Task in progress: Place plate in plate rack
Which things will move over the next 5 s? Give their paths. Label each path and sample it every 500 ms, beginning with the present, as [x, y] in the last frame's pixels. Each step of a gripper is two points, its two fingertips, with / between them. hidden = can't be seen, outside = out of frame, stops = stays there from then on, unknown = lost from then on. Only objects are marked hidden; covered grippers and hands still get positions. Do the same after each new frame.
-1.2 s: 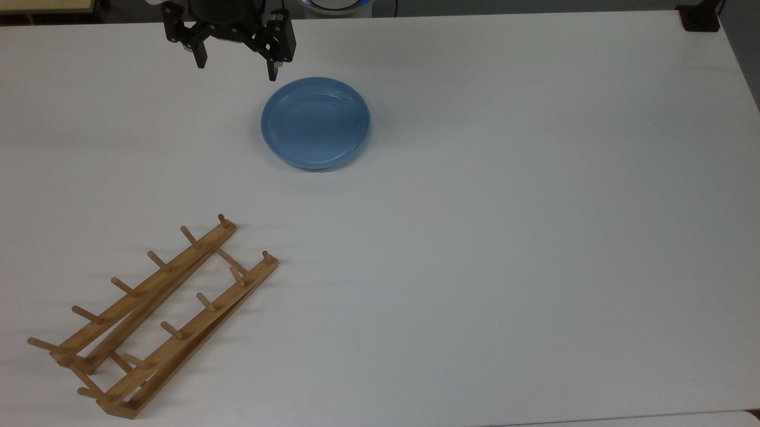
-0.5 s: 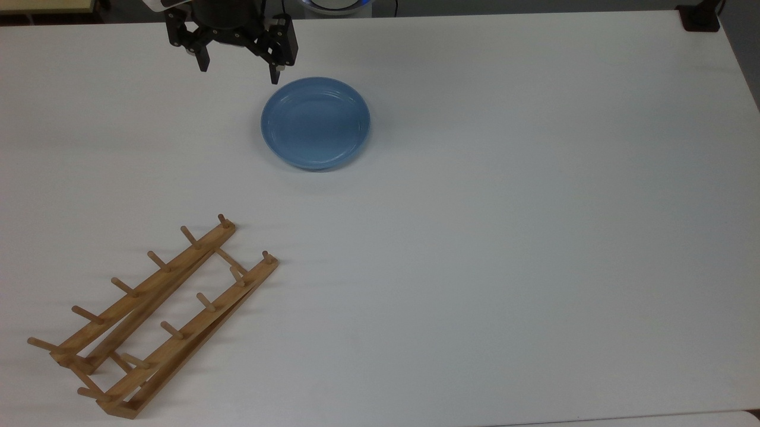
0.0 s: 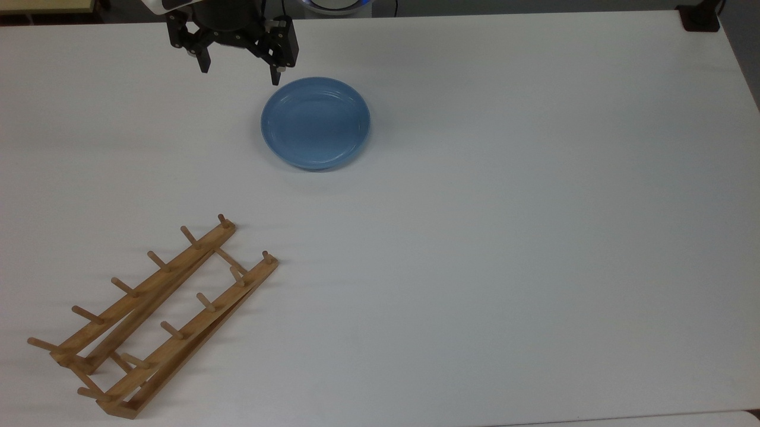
blue plate: [316, 123] [316, 123] [316, 123] [316, 123] [313, 122] [296, 130] [270, 143] [190, 190] [147, 241] [121, 258] [105, 260]
gripper: [209, 69]/[273, 80] [215, 87]/[277, 80] [232, 136]/[282, 121] [252, 141]/[275, 133] [262, 138]/[264, 138] [244, 140]/[246, 139] [198, 140]/[200, 140] [101, 162]/[104, 163] [59, 205]/[62, 206] [36, 220]/[39, 221] [22, 214]/[25, 216]

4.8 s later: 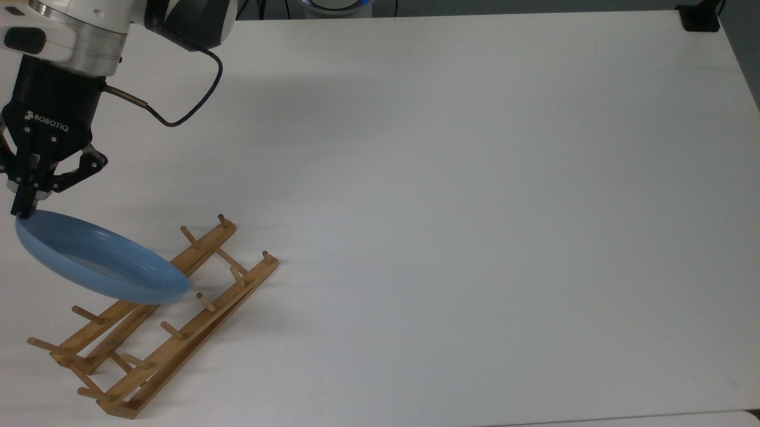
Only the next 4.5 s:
blue plate: [102, 257] [109, 266] [112, 274] [126, 283] [134, 284] [139, 281] stops
gripper: [19, 214]/[22, 215] [33, 217]/[36, 218] [37, 222]/[39, 223] [57, 237]/[60, 239] [59, 240]/[67, 244] [44, 222]/[106, 254] [111, 198]/[170, 238] [207, 136]/[266, 162] [226, 72]/[288, 88] [199, 43]/[261, 61]

